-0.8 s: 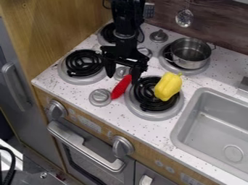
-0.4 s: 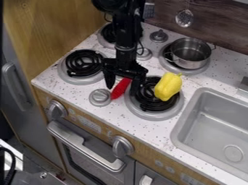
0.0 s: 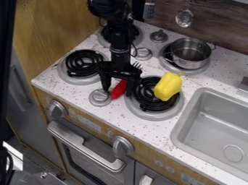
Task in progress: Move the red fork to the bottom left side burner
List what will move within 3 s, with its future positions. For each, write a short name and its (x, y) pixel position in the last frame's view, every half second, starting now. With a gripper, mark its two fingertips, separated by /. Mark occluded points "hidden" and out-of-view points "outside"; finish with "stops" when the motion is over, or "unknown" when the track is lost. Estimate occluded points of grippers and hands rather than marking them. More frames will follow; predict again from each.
red-handled fork: (124, 82) (124, 82) (124, 83) (118, 56) (98, 40) (87, 49) (86, 64)
black robot gripper: (106, 91)/(128, 96) (110, 91)/(128, 95) (114, 91)/(128, 93) (109, 63)/(118, 65) (88, 47)/(96, 48) (76, 54)/(84, 56) (75, 68)/(83, 70)

